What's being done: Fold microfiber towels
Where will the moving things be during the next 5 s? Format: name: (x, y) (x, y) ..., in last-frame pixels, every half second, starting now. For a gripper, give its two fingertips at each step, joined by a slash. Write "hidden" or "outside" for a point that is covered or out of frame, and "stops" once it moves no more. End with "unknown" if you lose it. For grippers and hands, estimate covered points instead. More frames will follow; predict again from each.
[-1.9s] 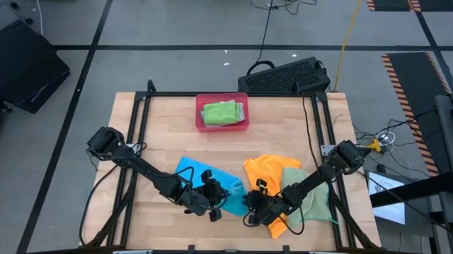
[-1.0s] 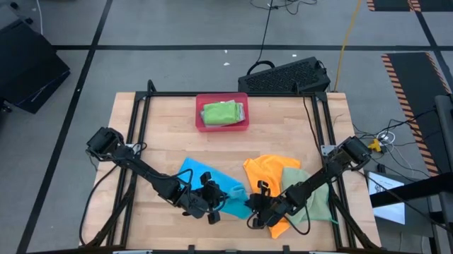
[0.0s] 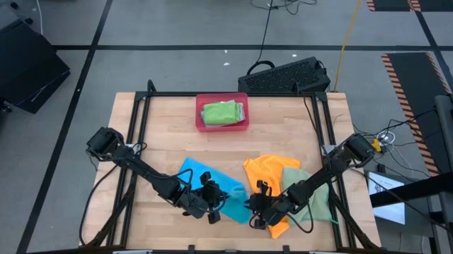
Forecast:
blue microfiber towel: (213, 189) (213, 189) (213, 189) (214, 189) (219, 191) (224, 191) (218, 190) (201, 194) (190, 197) stops
robot's left gripper: (229, 194)/(229, 196) (229, 193)/(230, 195) (229, 193)/(230, 195) (230, 198)/(230, 199) (231, 206)/(231, 209) (216, 191)/(218, 200) (204, 183)/(206, 187) (180, 189)/(182, 193) (178, 196)/(180, 199) (185, 188)/(187, 191) (190, 189)/(192, 192)
robot's right gripper: (244, 206)/(244, 204) (242, 210)/(243, 202) (243, 204)/(243, 203) (246, 203)/(246, 203) (256, 208)/(256, 208) (261, 206)/(261, 206) (248, 202)/(248, 202) (243, 206)/(243, 205) (232, 213)/(232, 204) (219, 215)/(219, 207) (217, 211)/(216, 204)

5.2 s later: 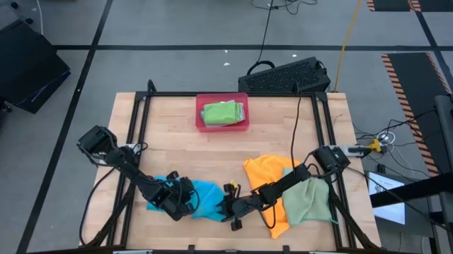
robot's left gripper: (190, 188)/(192, 192) (191, 189)/(193, 192) (191, 189)/(192, 193) (191, 189)/(192, 193) (191, 189)/(193, 193) (191, 189)/(193, 193) (191, 189)/(193, 193) (191, 188)/(193, 192) (184, 176)/(185, 181) (160, 167)/(163, 179) (161, 169)/(162, 179)
robot's right gripper: (217, 212)/(216, 207) (216, 208)/(216, 207) (216, 210)/(216, 210) (216, 212)/(216, 212) (217, 212)/(217, 212) (226, 207)/(226, 207) (234, 195)/(234, 195) (237, 192)/(236, 189) (238, 196)/(236, 187) (235, 197)/(233, 189) (233, 197)/(230, 189)

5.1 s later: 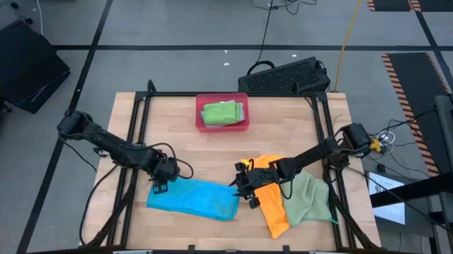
blue microfiber towel: (193, 198) (194, 198) (197, 198) (199, 198) (199, 198) (201, 197) (203, 197) (205, 197) (207, 197) (209, 196) (212, 195)
robot's left gripper: (161, 171)/(163, 180) (161, 180)/(161, 181) (169, 182)/(169, 182) (169, 181)/(169, 181) (170, 181)/(170, 181) (175, 181)/(175, 181) (164, 179)/(168, 189) (164, 173)/(169, 183) (174, 175)/(175, 186) (180, 178)/(179, 189) (178, 182)/(178, 182)
robot's right gripper: (232, 195)/(229, 187) (219, 189)/(217, 180) (188, 180)/(188, 173) (180, 183)/(179, 175) (181, 181)/(180, 175) (180, 181)/(180, 180) (188, 184)/(188, 183) (188, 186)/(188, 186) (186, 185)/(186, 185) (186, 186)/(186, 186) (190, 184)/(190, 184)

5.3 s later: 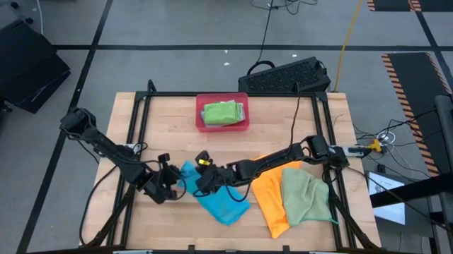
blue microfiber towel: (214, 194) (222, 185) (222, 184) (222, 182) (222, 181) (223, 181) (223, 180) (223, 180) (223, 180) (224, 180) (225, 183)
robot's left gripper: (182, 173)/(183, 174) (181, 159)/(185, 168) (188, 161)/(194, 176) (194, 159)/(200, 172) (199, 164)/(199, 164) (196, 161)/(196, 161) (198, 160)/(198, 160) (199, 161)/(199, 161) (198, 161)/(199, 162) (202, 164)/(202, 164) (204, 166)/(204, 166)
robot's right gripper: (195, 168)/(195, 168) (207, 157)/(207, 157) (209, 155)/(209, 155) (209, 152)/(209, 152) (209, 150)/(209, 150) (215, 159)/(215, 159) (212, 174)/(211, 164) (207, 179)/(206, 168) (207, 173)/(207, 166) (212, 164)/(212, 164) (229, 161)/(229, 161)

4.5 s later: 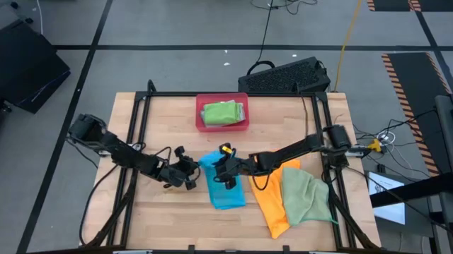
blue microfiber towel: (224, 180) (225, 183) (226, 186) (226, 187) (226, 188) (226, 190) (226, 190) (226, 189) (226, 192) (228, 203) (231, 189)
robot's left gripper: (202, 164)/(202, 164) (204, 166)/(204, 166) (208, 179)/(207, 180) (210, 196)/(210, 196) (212, 202)/(212, 206) (211, 169)/(213, 182) (211, 164)/(213, 173) (213, 170)/(213, 175) (214, 172)/(214, 173) (213, 194)/(213, 194) (216, 189)/(216, 189)
robot's right gripper: (212, 164)/(212, 164) (229, 161)/(229, 161) (234, 177)/(234, 177) (236, 192)/(236, 192) (240, 203)/(239, 200) (246, 189)/(244, 181) (234, 171)/(235, 164) (233, 176)/(234, 169) (232, 167)/(232, 167) (236, 184)/(235, 183) (235, 175)/(235, 175)

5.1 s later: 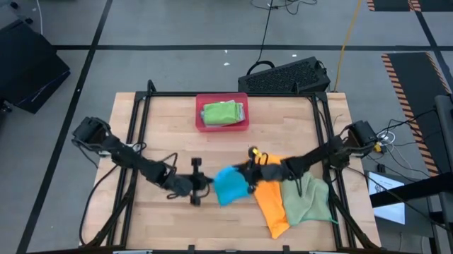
blue microfiber towel: (231, 185) (226, 174) (228, 175) (229, 178) (228, 179) (226, 180) (222, 154) (219, 128) (219, 118) (218, 112) (218, 107)
robot's left gripper: (215, 181)/(215, 181) (213, 175)/(213, 176) (220, 184)/(220, 190) (218, 165)/(222, 174) (216, 169)/(222, 178) (219, 179)/(220, 180) (215, 152)/(215, 153) (215, 122)/(214, 123) (219, 116)/(219, 116) (217, 103)/(216, 104) (216, 93)/(215, 101)
robot's right gripper: (232, 167)/(232, 167) (232, 165)/(232, 164) (240, 174)/(238, 169) (244, 182)/(241, 172) (251, 186)/(247, 176) (246, 175)/(245, 165) (247, 162)/(247, 152) (247, 154)/(248, 144) (251, 156)/(252, 146) stops

